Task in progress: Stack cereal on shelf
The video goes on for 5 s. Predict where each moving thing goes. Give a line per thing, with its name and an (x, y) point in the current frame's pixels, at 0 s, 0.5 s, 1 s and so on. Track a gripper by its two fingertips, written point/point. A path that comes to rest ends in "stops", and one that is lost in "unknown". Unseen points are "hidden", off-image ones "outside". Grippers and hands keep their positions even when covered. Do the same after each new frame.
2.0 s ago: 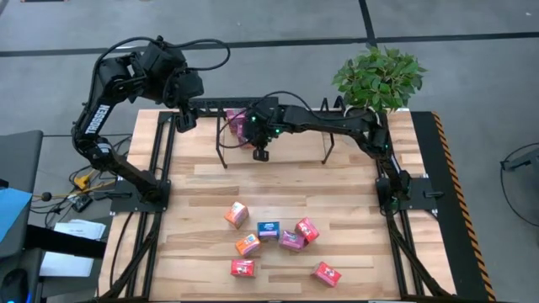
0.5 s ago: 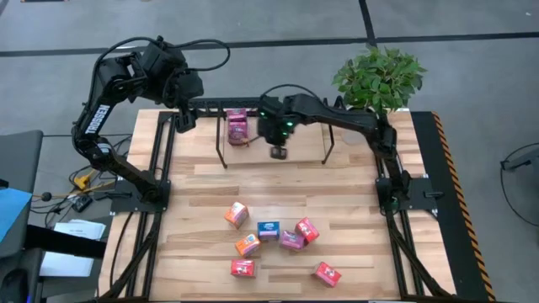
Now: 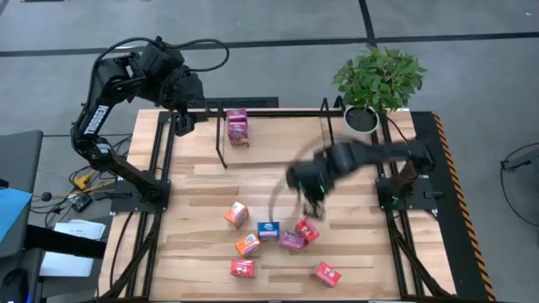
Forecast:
purple cereal box: (291, 242) (291, 242) hidden hidden hidden hidden (248, 145) (245, 144) stops
robot's right gripper: (310, 199)/(311, 196) (294, 251)/(297, 229) (288, 251)/(293, 230) (289, 241)/(291, 230) (284, 212)/(284, 204) (260, 164)/(260, 157) (253, 147)/(253, 139) (249, 148)/(248, 140) (245, 150)/(245, 143) (247, 151)/(247, 142) (247, 150)/(247, 138)

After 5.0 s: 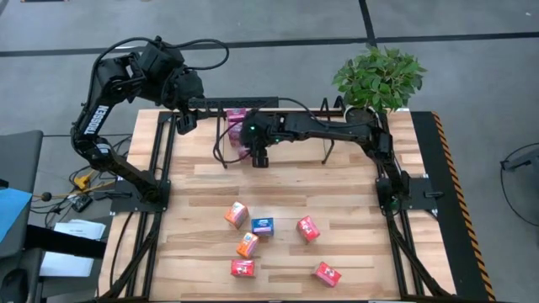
robot's right gripper: (247, 150)/(247, 138) (246, 143)/(247, 131) (255, 161)/(255, 157) (251, 162)/(251, 161) (245, 160)/(245, 158) (242, 155)/(242, 153) (253, 168)/(253, 168) (258, 161)/(258, 160) (249, 154)/(249, 153) (243, 152)/(243, 150) (255, 152)/(255, 152)

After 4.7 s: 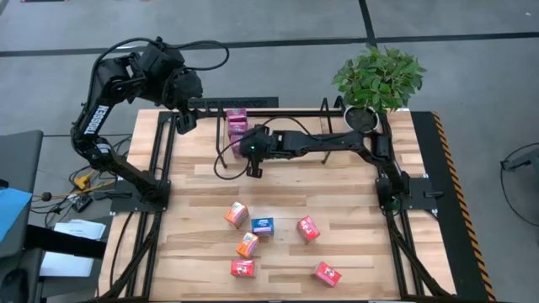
robot's right gripper: (245, 153)/(245, 152) (257, 147)/(257, 146) (250, 141)/(250, 140) (259, 144)/(260, 143) (306, 195)/(309, 188) (308, 232)/(322, 215) (303, 238)/(317, 222) (303, 231)/(317, 215) stops

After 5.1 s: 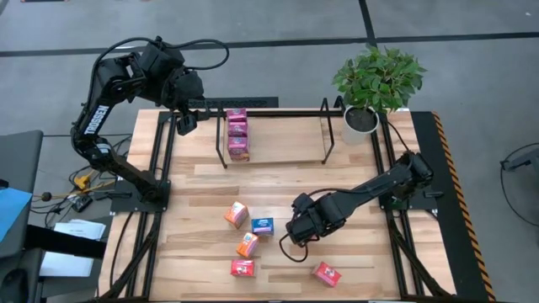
robot's left gripper: (205, 98)/(209, 117) (205, 98)/(209, 117) (205, 98)/(209, 117) (206, 98)/(209, 116) (205, 98)/(209, 116) (206, 98)/(210, 116) (212, 94)/(217, 111) (234, 113)/(235, 130) (235, 124)/(233, 141) stops
robot's right gripper: (303, 228)/(318, 212) (302, 229)/(318, 213) (302, 232)/(317, 218) (303, 235)/(311, 215) (303, 244)/(303, 222) (313, 240)/(315, 232) (325, 228)/(325, 228) (330, 239)/(331, 237) (346, 262)/(348, 250) (326, 288)/(330, 268) (320, 284)/(328, 263)

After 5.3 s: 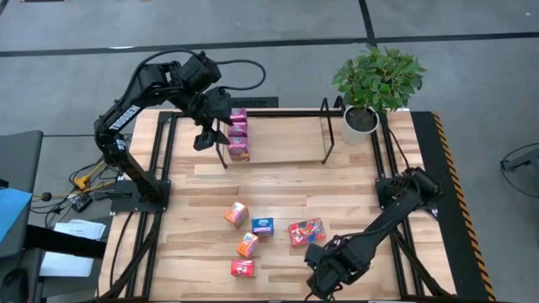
robot's left gripper: (234, 125)/(231, 142) (233, 124)/(231, 142) (231, 123)/(229, 141) (226, 116)/(226, 134) (224, 113)/(225, 130) (224, 113)/(225, 130) (224, 112)/(225, 130) (226, 116)/(226, 134) (234, 126)/(233, 143) stops
robot's right gripper: (321, 279)/(329, 261) (324, 269)/(326, 261) (312, 193)/(314, 185) (298, 147)/(298, 139) (297, 148)/(295, 139) (293, 146)/(292, 133) (309, 140)/(311, 131) (318, 197)/(318, 194) (320, 225)/(320, 224) (327, 230)/(328, 229) (319, 230)/(320, 229)

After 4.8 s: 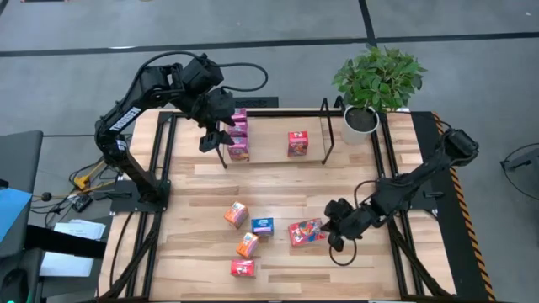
red cereal box: (307, 232) (309, 237) (320, 233) (326, 222) (325, 209) stops
robot's right gripper: (320, 228)/(320, 228) (321, 235)/(322, 234) (333, 235)/(334, 234) (339, 236)/(340, 235) (329, 228)/(330, 225) (338, 203)/(347, 194) (322, 203)/(334, 198) (320, 203)/(333, 201) (323, 199)/(336, 196) (319, 195)/(340, 194) (316, 195)/(335, 194)

